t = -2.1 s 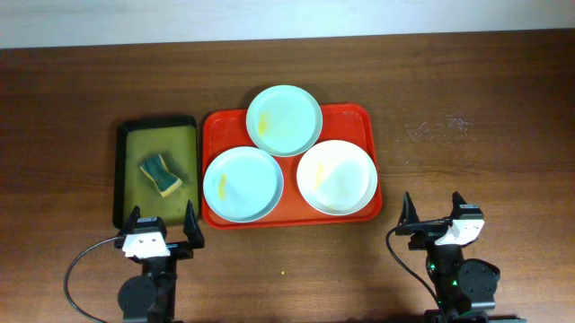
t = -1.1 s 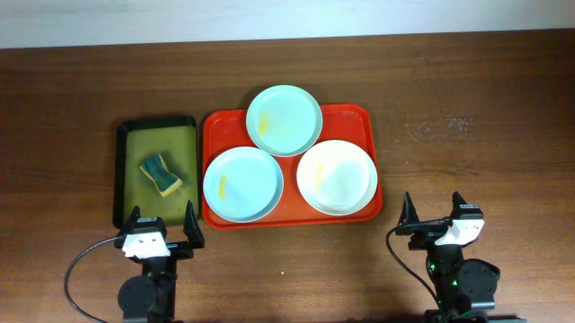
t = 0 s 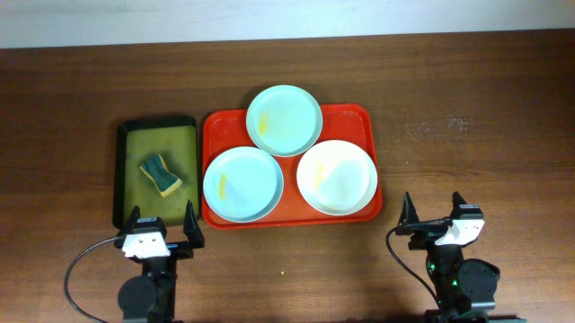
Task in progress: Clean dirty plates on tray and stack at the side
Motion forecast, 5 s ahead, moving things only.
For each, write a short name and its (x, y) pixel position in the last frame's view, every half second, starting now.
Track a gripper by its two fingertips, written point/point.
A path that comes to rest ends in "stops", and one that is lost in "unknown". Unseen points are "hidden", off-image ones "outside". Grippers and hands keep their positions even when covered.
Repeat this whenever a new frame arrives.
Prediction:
green and yellow sponge: (161, 175) (161, 175) (161, 175) (161, 175) (161, 175) (161, 176) (162, 178) (162, 179) (160, 172) (182, 166) (237, 173)
robot's left gripper: (139, 208)/(188, 202) (178, 191)/(227, 227) (163, 151)/(211, 152) (111, 162)/(153, 138) (124, 162)/(161, 139) (142, 176)/(176, 154) (142, 183)/(174, 162) (161, 177)/(161, 177) (147, 143)/(147, 143) (153, 134)/(153, 134) (265, 187)/(265, 187)

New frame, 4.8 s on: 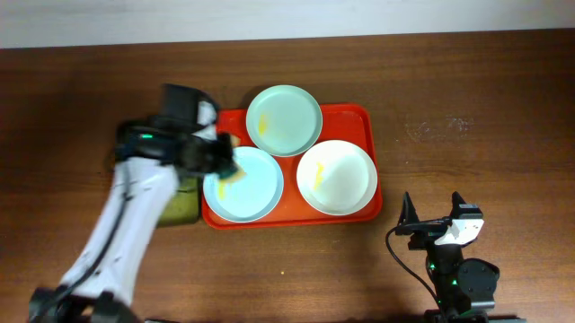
green and yellow sponge: (229, 164) (246, 184) (244, 184) (240, 180) stops
robot's left gripper: (232, 159)/(232, 159) (251, 186)/(251, 186) (224, 181)/(252, 178) (172, 163)/(218, 149) (157, 171)/(202, 152) stops
robot's right gripper: (407, 193)/(453, 193) (407, 193)/(453, 193) (407, 193)/(453, 193) (407, 193)/(453, 193) (401, 202)/(434, 178) (391, 115)/(424, 119) (298, 165)/(339, 170) (293, 144)/(319, 146) (271, 175)/(287, 172) (275, 184)/(288, 183) (282, 181)/(284, 181)

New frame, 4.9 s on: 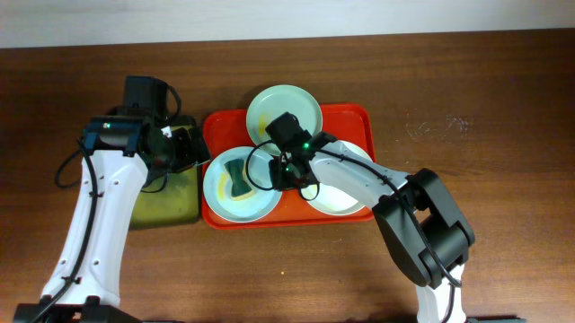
green and yellow sponge: (239, 179) (239, 179) (239, 182) (230, 181) (221, 180) (227, 185) (234, 181) (221, 186) (218, 196) (231, 201) (230, 203)
robot's left gripper: (158, 173)/(203, 153) (188, 175)/(210, 167) (232, 188)/(249, 182) (233, 181)/(235, 180) (218, 179)/(218, 179) (230, 185)/(230, 185) (213, 179)/(213, 179) (217, 188)/(217, 188) (231, 199)/(231, 199) (214, 190)/(214, 190) (227, 201)/(227, 201)

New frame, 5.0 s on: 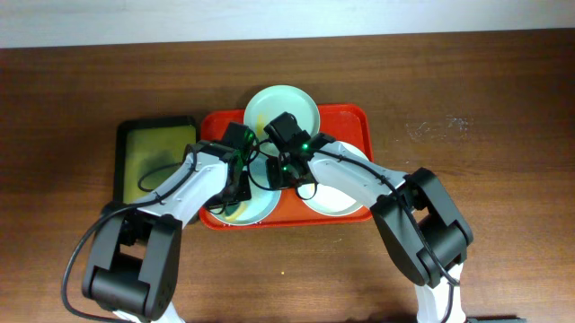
green and yellow sponge: (230, 203) (239, 189) (220, 177) (181, 176) (159, 181) (154, 185) (156, 185) stops
light blue plate: (242, 187) (242, 187) (242, 187) (269, 167) (276, 144) (272, 135) (328, 135) (417, 135) (418, 139) stops
robot's left gripper: (227, 201)/(227, 201) (245, 175)/(245, 175) (205, 186)/(205, 186) (166, 164)/(166, 164) (157, 177)/(157, 177) (149, 181)/(149, 181) stops
robot's right gripper: (280, 181)/(280, 181) (279, 181)/(280, 181) (280, 181)/(280, 181) (297, 146)/(298, 146) (290, 121)/(290, 121) (303, 136)/(303, 136) (340, 123)/(340, 123) (458, 154)/(459, 155) (410, 106)/(444, 126) (313, 150)/(348, 158) (301, 124)/(336, 129)

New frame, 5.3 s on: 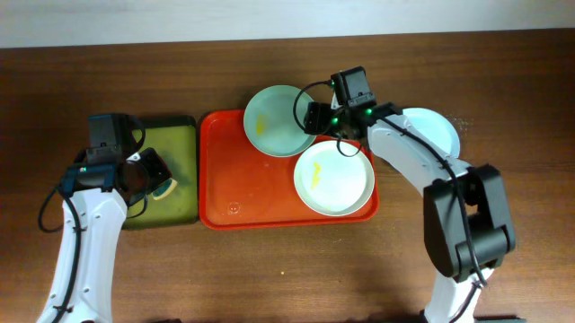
green and yellow sponge: (160, 182) (160, 182) (160, 182) (159, 180) (159, 172) (168, 169) (164, 157) (199, 162) (231, 182) (233, 173) (243, 180)
pale green plate: (281, 120) (281, 120) (248, 167) (247, 181) stops
robot's left gripper: (153, 178)/(153, 178) (153, 177)/(153, 177) (153, 177)/(153, 177) (153, 178)/(153, 178) (148, 162)/(148, 162) (166, 170)/(166, 170) (161, 162)/(161, 162) (224, 169)/(224, 169) (244, 183)/(244, 183) (229, 169)/(229, 169) (236, 184)/(236, 184)
robot's right gripper: (307, 121)/(337, 126) (314, 125)/(323, 127) (282, 159)/(282, 159) (286, 175)/(286, 175) (286, 176)/(286, 176) stops

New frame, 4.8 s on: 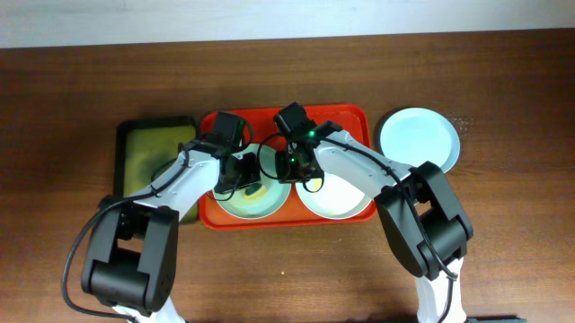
green and yellow sponge: (250, 183) (229, 175) (205, 173) (180, 175) (160, 176) stops
pale green plate: (252, 181) (252, 181) (255, 178) (260, 174) (265, 150) (280, 119) (288, 122) (349, 122) (418, 132) (420, 142) (420, 142)
robot's left gripper: (251, 179)/(251, 179) (205, 167)/(205, 167) (238, 187)/(238, 187) (199, 169)/(199, 169) (144, 174)/(144, 174) (150, 173)/(150, 173) stops
robot's right gripper: (290, 176)/(291, 176) (290, 177)/(291, 177) (290, 177)/(290, 177) (290, 177)/(290, 177) (290, 134)/(290, 134) (286, 104)/(286, 104) (265, 136)/(265, 136) (382, 107)/(382, 107) (456, 146)/(456, 146) (446, 139)/(462, 147) (356, 177)/(375, 181)

